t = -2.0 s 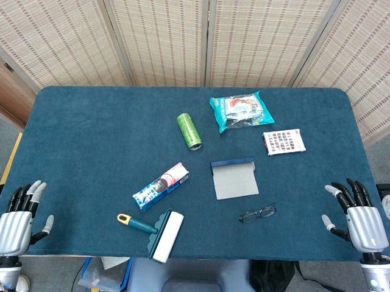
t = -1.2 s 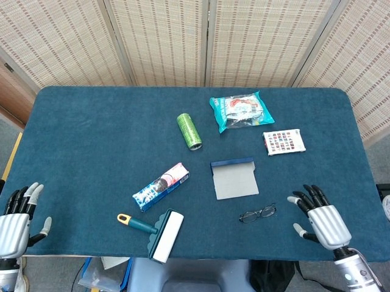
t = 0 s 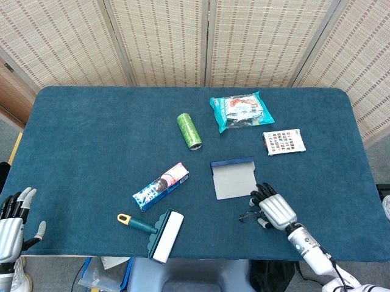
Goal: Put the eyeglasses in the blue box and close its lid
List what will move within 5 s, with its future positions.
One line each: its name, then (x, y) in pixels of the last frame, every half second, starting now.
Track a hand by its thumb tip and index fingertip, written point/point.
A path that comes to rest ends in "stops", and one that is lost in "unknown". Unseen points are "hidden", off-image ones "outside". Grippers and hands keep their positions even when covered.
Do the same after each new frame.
black-framed eyeglasses: (258, 214) (257, 212) (257, 211) (257, 206) (246, 185) (238, 183) (238, 190) (238, 190) (236, 182) (233, 173) (233, 171)
right robot hand: (259, 220)/(250, 204) (257, 217)/(252, 206) (255, 210)/(253, 206) (257, 204)/(254, 200) (252, 188)/(246, 179) (244, 185)/(237, 170) (245, 188)/(231, 153) (241, 192)/(226, 159) (237, 184)/(222, 150) (233, 175)/(220, 142) (235, 176)/(221, 143)

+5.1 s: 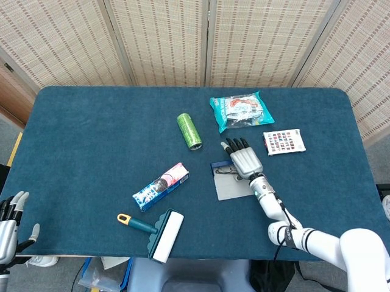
black-framed eyeglasses: (233, 170) (233, 169) (232, 168) (232, 167) (232, 167) (232, 167) (232, 167) (230, 165) (225, 161) (222, 158) (222, 158)
blue box with grey-lined lid: (235, 179) (235, 179) (235, 179) (235, 179) (235, 179) (235, 179) (235, 178) (233, 175) (229, 171) (225, 165) (225, 164)
right robot hand: (235, 176)/(222, 143) (244, 172)/(232, 138) (241, 172)/(228, 138) (245, 180)/(231, 146) (253, 194)/(239, 161) (254, 197)/(240, 163) (253, 195)/(239, 162) (251, 192)/(237, 159) (247, 186)/(234, 154) (239, 179)/(228, 152) (232, 177)/(223, 156)

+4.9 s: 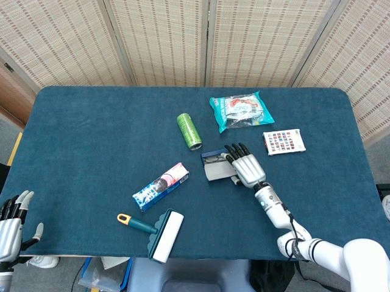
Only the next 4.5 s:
black-framed eyeglasses: (222, 158) (222, 158) (225, 164) (241, 183) (240, 179) (238, 175) hidden hidden hidden hidden
blue box with grey-lined lid: (225, 164) (225, 163) (229, 169) (244, 187) (242, 182) (239, 175) (238, 172) stops
right robot hand: (232, 177)/(222, 155) (232, 176)/(228, 163) (238, 182)/(233, 170) (256, 198)/(251, 186) (253, 189)/(250, 177) (248, 177)/(243, 160) (243, 166)/(233, 139) (242, 163)/(233, 136) (252, 180)/(239, 146) (244, 177)/(236, 155)

